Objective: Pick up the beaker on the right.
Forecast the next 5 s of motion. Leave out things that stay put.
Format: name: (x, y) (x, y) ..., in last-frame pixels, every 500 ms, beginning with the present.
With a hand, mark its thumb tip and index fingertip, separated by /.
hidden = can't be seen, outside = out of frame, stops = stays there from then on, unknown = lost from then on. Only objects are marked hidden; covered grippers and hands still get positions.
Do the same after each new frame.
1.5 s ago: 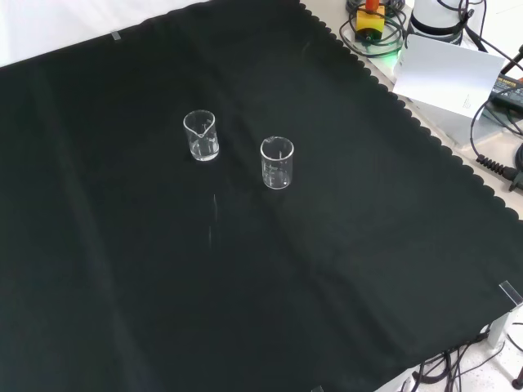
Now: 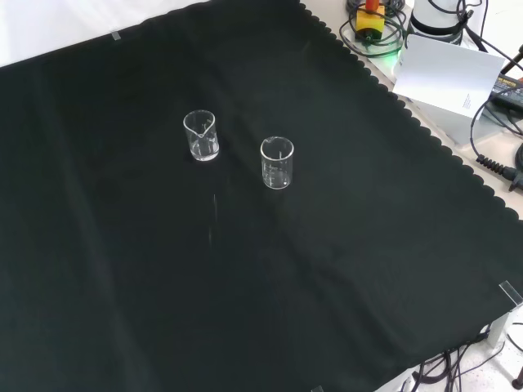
white and black robot hand: outside outside (244, 26)/(190, 16) (240, 50)/(188, 43) (230, 58)/(177, 50) (228, 87)/(174, 84) (226, 103)/(172, 103) (226, 107)/(172, 109) (223, 114)/(170, 115) (221, 120)/(168, 122) (222, 126)/(169, 130)

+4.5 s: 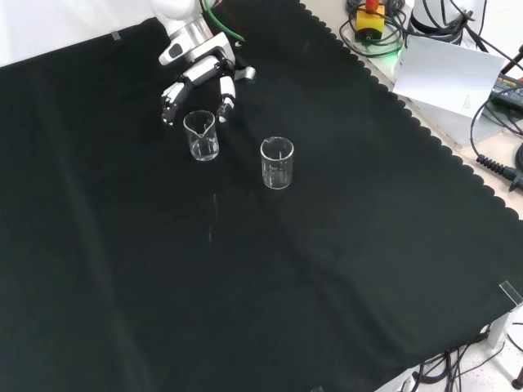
clear glass beaker with liquid: (202, 136) (202, 136) (202, 136) (202, 136) (202, 136) (202, 137) (200, 127) (203, 111) (210, 92) (230, 74) (248, 69)
white and black robot hand: (221, 120)/(168, 122) (222, 126)/(169, 130) (223, 133)/(169, 137) (223, 137)/(170, 142) (220, 141)/(174, 145) (222, 143)/(182, 146) (221, 135)/(180, 134) (225, 119)/(181, 118) (234, 99)/(187, 100) (256, 81)/(206, 85) (274, 76)/(225, 82)

